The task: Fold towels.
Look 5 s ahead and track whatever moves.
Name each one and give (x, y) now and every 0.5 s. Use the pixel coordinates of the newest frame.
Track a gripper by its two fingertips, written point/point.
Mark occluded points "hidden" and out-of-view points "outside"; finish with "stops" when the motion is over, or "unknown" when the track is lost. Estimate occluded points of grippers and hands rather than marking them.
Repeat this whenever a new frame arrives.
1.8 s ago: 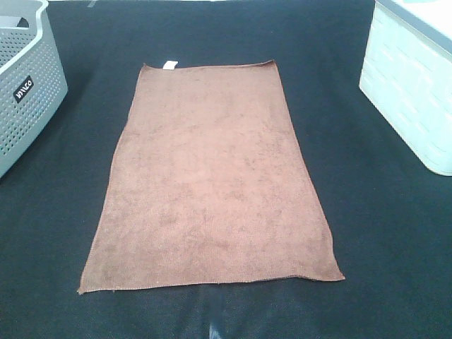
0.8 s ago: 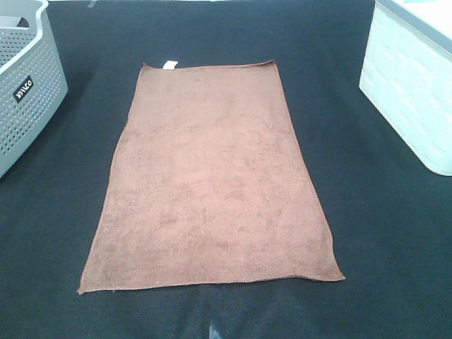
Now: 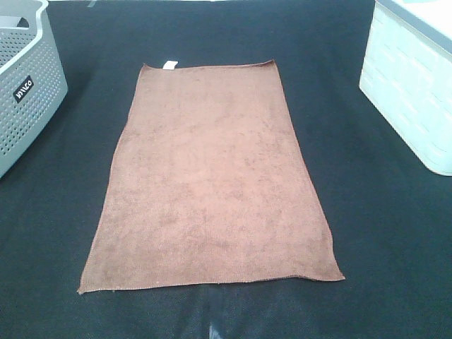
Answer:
left gripper: outside outside outside outside outside outside (58, 220)/(16, 249) (80, 240)/(41, 268) (96, 248)/(69, 270) (111, 252)/(97, 266) (126, 256)/(124, 262)
right gripper: outside outside outside outside outside outside (375, 230)/(424, 244) (338, 236)/(382, 251) (323, 239)/(356, 251) (316, 240)/(334, 249) (309, 242)/(313, 247)

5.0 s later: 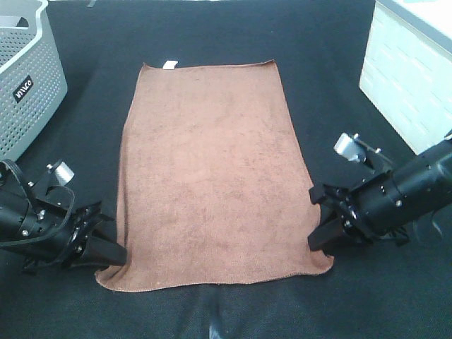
brown towel: (214, 183) (208, 200) (202, 216) (202, 195) (205, 149) (202, 132) (204, 121) (207, 124) stops
left gripper: (126, 256)/(124, 262) (96, 268)/(94, 275) (75, 293)/(72, 301) (86, 239)/(83, 246) (115, 129)/(113, 133) (126, 77)/(124, 80) (134, 66)/(131, 69) (146, 72)/(140, 76) (162, 78)/(132, 93) (158, 95)/(125, 114) (151, 114)/(116, 138)
right gripper: (309, 242)/(313, 247) (323, 273)/(327, 279) (329, 301)/(333, 307) (316, 236)/(320, 242) (293, 112)/(297, 116) (281, 80)/(283, 83) (275, 73)/(278, 76) (276, 75)/(280, 79) (267, 88)/(299, 91) (272, 97)/(307, 104) (277, 110)/(314, 120)

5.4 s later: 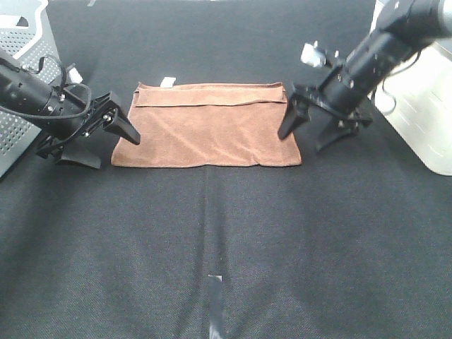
brown towel: (207, 126) (207, 126) (207, 126) (209, 126) (210, 127) (209, 151) (207, 146) (206, 138) (205, 133) stops
left gripper: (138, 141)/(100, 165) (137, 136)/(97, 159) (143, 140)/(107, 159) (145, 155)/(129, 164) (135, 156)/(132, 160) (117, 190)/(113, 196) (115, 167)/(111, 172) (121, 142)/(117, 147) (129, 124)/(125, 128) (136, 110)/(124, 116) (139, 106)/(106, 118)
right gripper: (280, 137)/(317, 149) (278, 146)/(315, 155) (274, 147)/(307, 156) (280, 152)/(295, 158) (289, 154)/(293, 157) (302, 180)/(305, 183) (300, 159)/(304, 161) (294, 138)/(297, 140) (287, 122)/(291, 125) (281, 114)/(292, 118) (278, 121)/(309, 129)

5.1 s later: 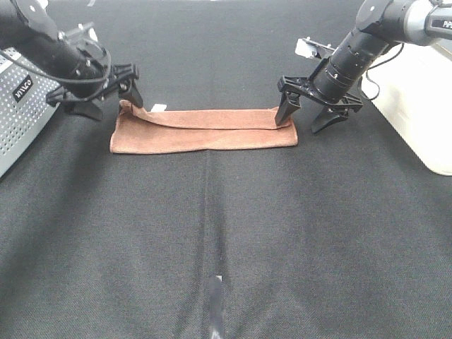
brown towel: (204, 130) (204, 130) (204, 130) (204, 130) (204, 130) (204, 130) (204, 130) (205, 130) (203, 129) (198, 121) (197, 113)
left gripper: (141, 105)/(101, 118) (144, 127)/(107, 140) (149, 126)/(112, 137) (151, 128)/(114, 137) (155, 121)/(113, 136) (155, 112)/(113, 131) (155, 116)/(113, 134) (145, 122)/(136, 126) (135, 119)/(130, 121) (147, 89)/(141, 93) (166, 63)/(160, 68)
right gripper: (278, 123)/(314, 131) (278, 123)/(314, 131) (278, 117)/(314, 124) (279, 116)/(315, 124) (280, 118)/(316, 125) (280, 118)/(316, 125) (280, 118)/(316, 125) (280, 118)/(316, 125) (282, 110)/(318, 118) (282, 105)/(319, 112) (283, 101)/(321, 108)

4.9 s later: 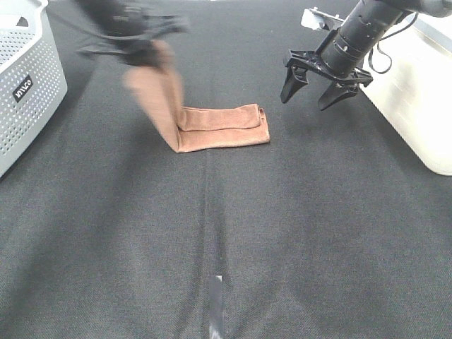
brown towel: (194, 113) (215, 117) (221, 124) stops
left gripper: (160, 61)/(153, 65) (209, 80)/(202, 86) (246, 59)/(215, 77) (196, 36)/(163, 52) (167, 31)/(134, 45) (166, 36)/(131, 49) (150, 26)/(112, 34) (112, 21)/(68, 27) outside outside outside
right gripper: (283, 101)/(321, 108) (284, 103)/(321, 110) (276, 98)/(312, 109) (213, 81)/(256, 95) (200, 82)/(237, 99) (235, 96)/(261, 114) (261, 83)/(296, 93) (298, 51)/(340, 58) (389, 80)/(424, 90) outside outside

